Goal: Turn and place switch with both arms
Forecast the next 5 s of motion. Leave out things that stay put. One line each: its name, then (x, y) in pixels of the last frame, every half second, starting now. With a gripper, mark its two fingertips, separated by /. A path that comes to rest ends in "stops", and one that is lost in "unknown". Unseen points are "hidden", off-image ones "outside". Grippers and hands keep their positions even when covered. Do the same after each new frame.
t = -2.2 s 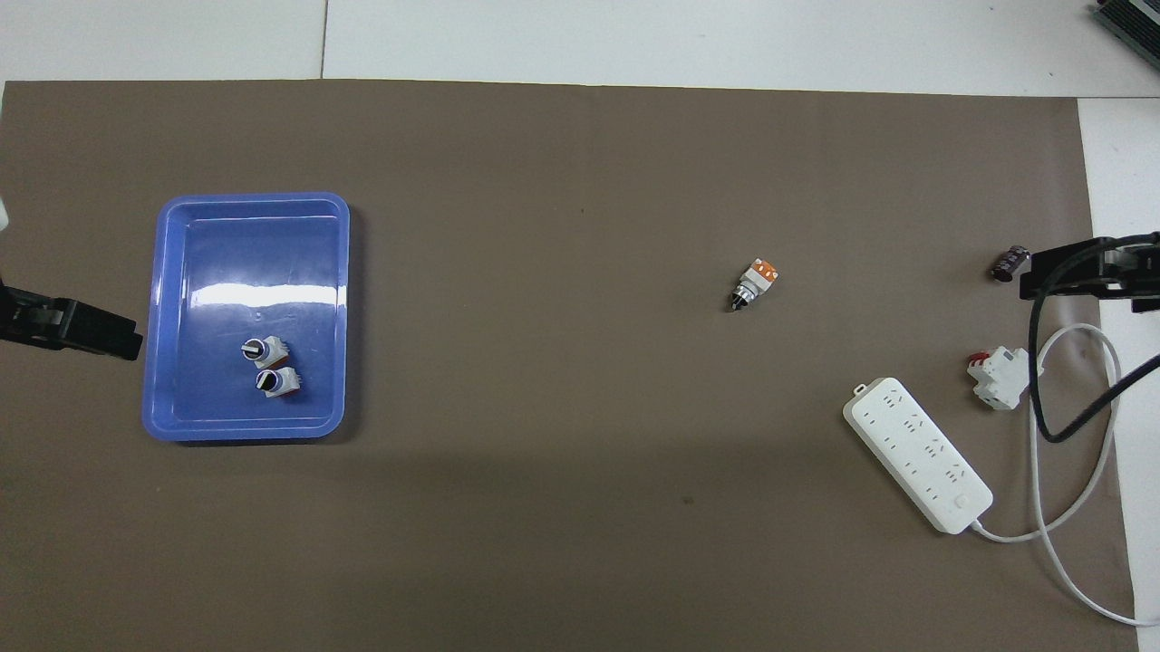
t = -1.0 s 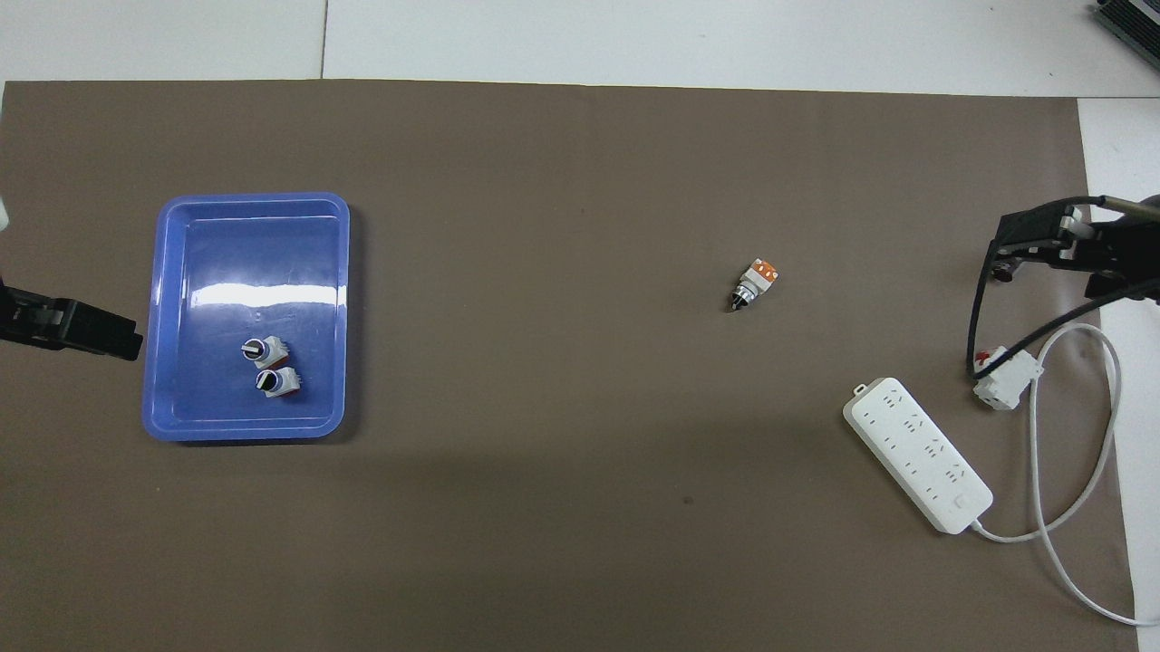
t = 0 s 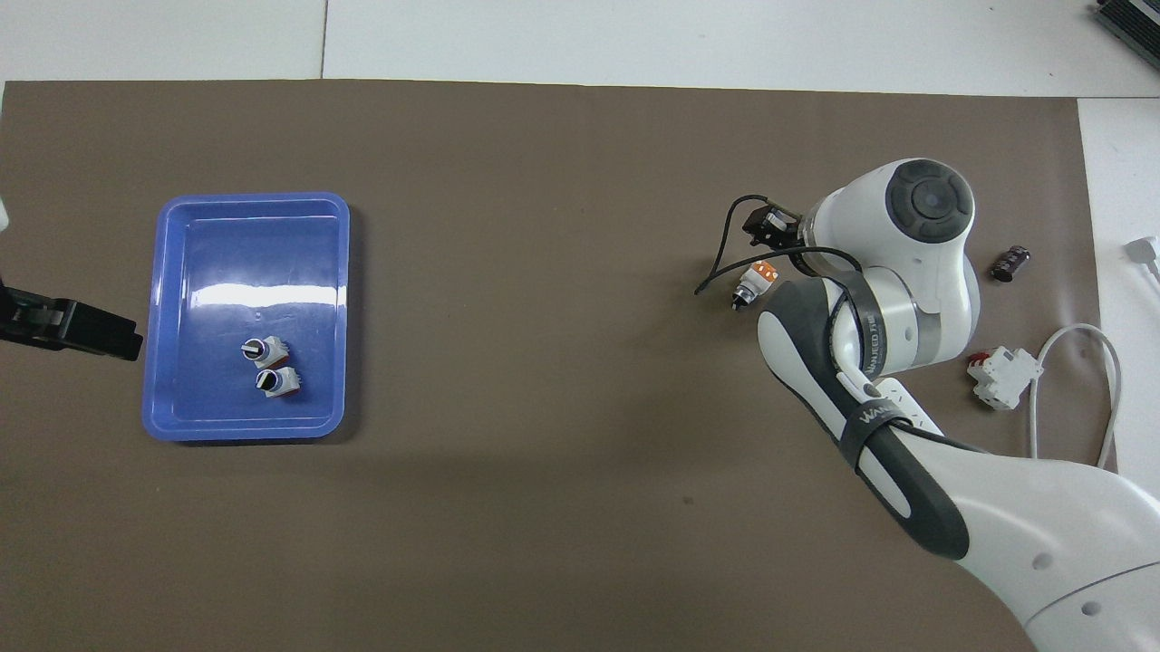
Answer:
white and orange rotary switch with black knob: (754, 284) (754, 285) (749, 280) (711, 257) (626, 216) (548, 216) (491, 243) (473, 248) stops
robot's left gripper: (129, 346)/(24, 330) (129, 346)/(24, 330) (129, 346)/(24, 330) (129, 346)/(24, 330) (129, 346)/(24, 330) (130, 350)/(25, 335) (151, 350)/(47, 333) (238, 278)/(147, 302) (332, 218)/(268, 283) (432, 207)/(374, 275) (446, 235)/(430, 254)
robot's right gripper: (808, 272)/(755, 236) (787, 292)/(737, 260) (764, 285)/(742, 269) (733, 264)/(719, 239) (620, 235)/(618, 200) (539, 243)/(544, 205) (481, 273)/(483, 234) (471, 276)/(473, 236) stops

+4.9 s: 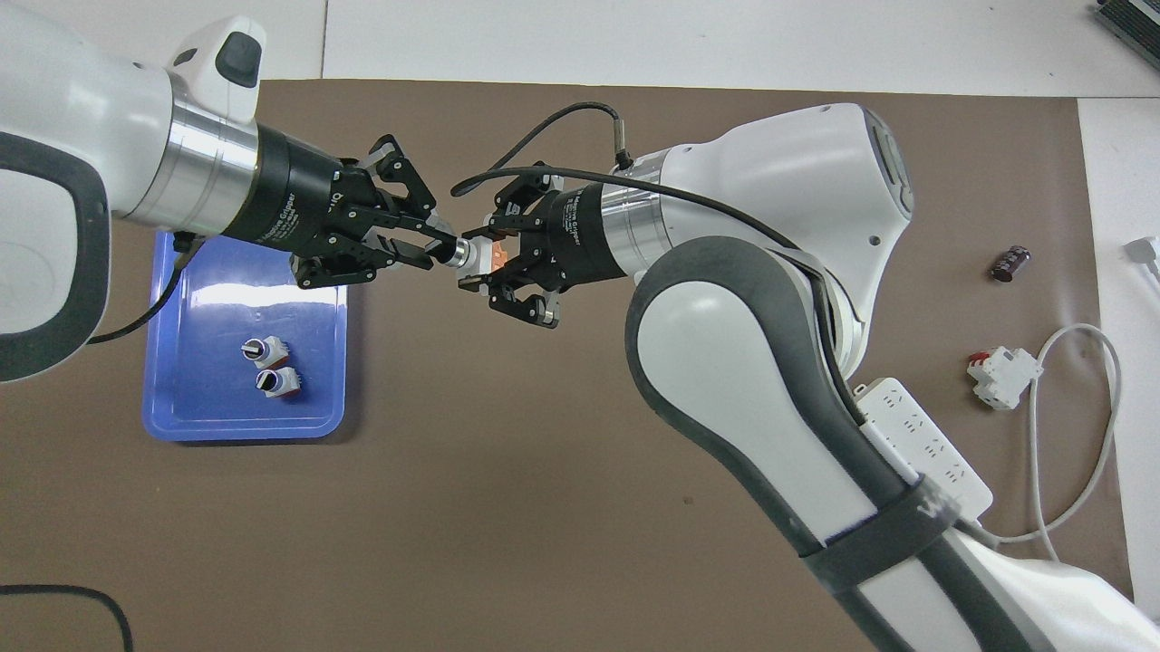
robot's left gripper: (449, 232)/(426, 258) (447, 233)/(431, 252) (447, 225)/(432, 245) (447, 216)/(437, 242) (449, 215)/(440, 241) (457, 217)/(442, 237) (456, 239)/(436, 241) (453, 251)/(435, 241) stops

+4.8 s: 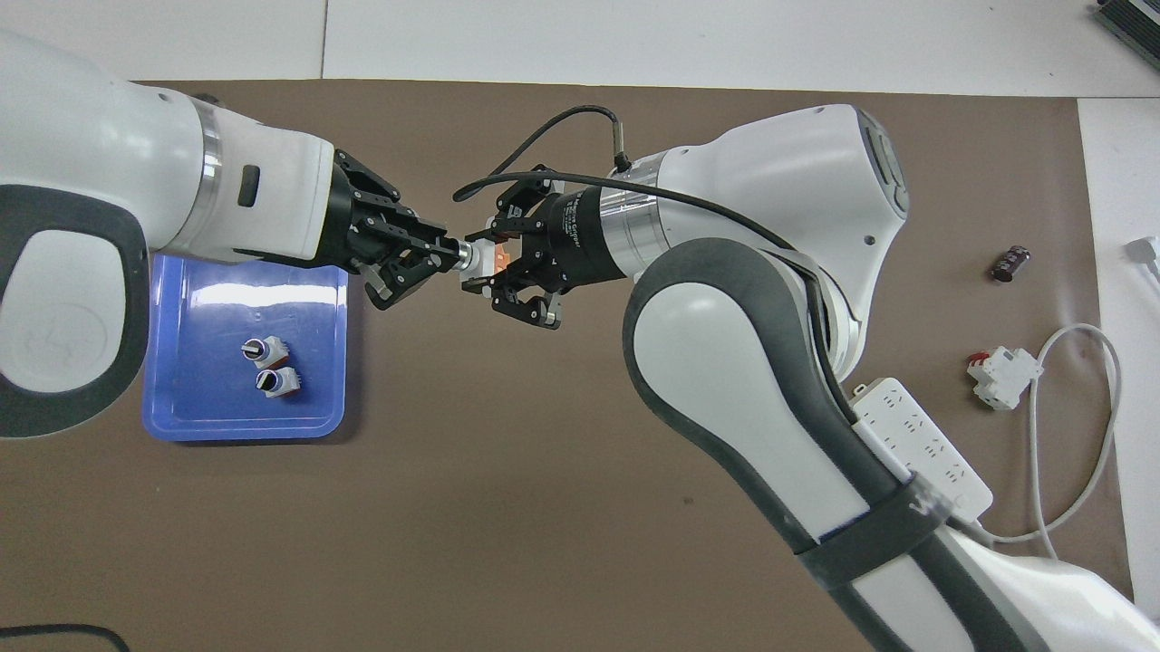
white and orange rotary switch with black knob: (469, 257) (454, 263) (435, 269) (350, 276) (263, 282) (245, 291) (252, 318) stops
robot's left gripper: (450, 259)/(439, 237) (448, 263)/(437, 242) (416, 265)/(406, 244) (330, 277)/(318, 257) (245, 284)/(233, 268) (228, 292)/(218, 276) (242, 322)/(233, 304) (239, 350)/(202, 293) (254, 344)/(187, 322) (176, 318)/(86, 306) (116, 284)/(13, 271)
robot's right gripper: (469, 283)/(471, 244) (468, 290)/(470, 245) (498, 329)/(486, 232) (596, 298)/(553, 211) (787, 237)/(716, 190) (1033, 242)/(941, 223) outside/(1060, 301) (1151, 339)/(1050, 327) (1141, 339)/(1039, 327) (1125, 338)/(1023, 329) (1125, 338)/(1023, 329)

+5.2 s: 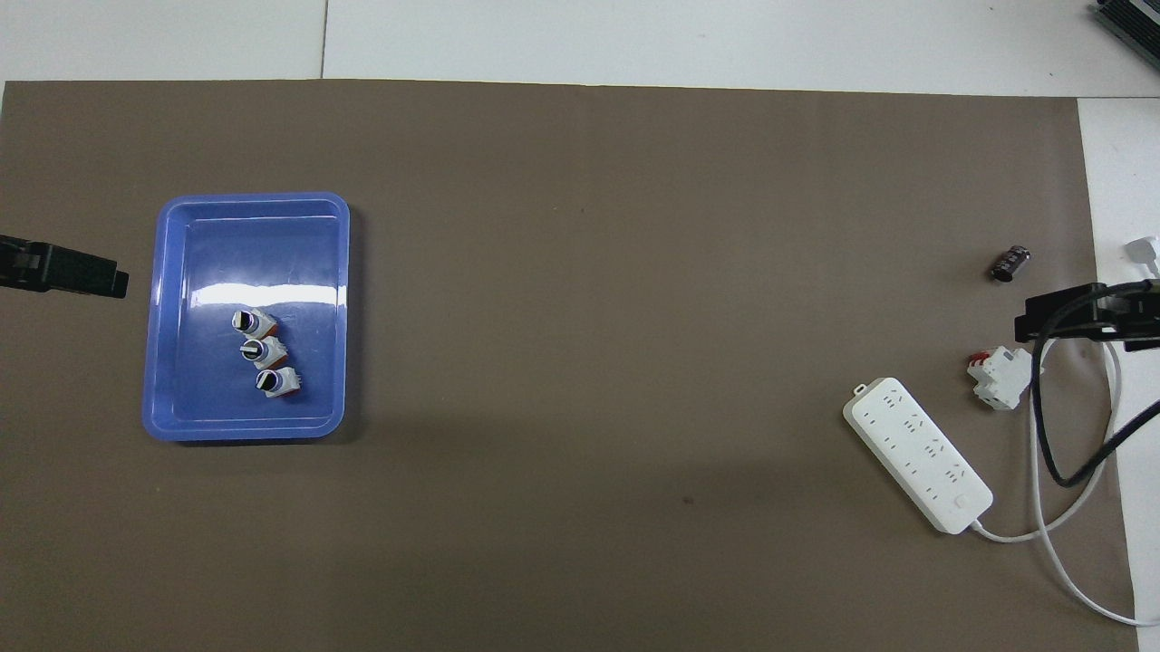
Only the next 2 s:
robot's left gripper: (117, 283)/(14, 271) (116, 293)/(13, 280) (101, 298)/outside (104, 308)/(2, 297) (100, 319)/outside

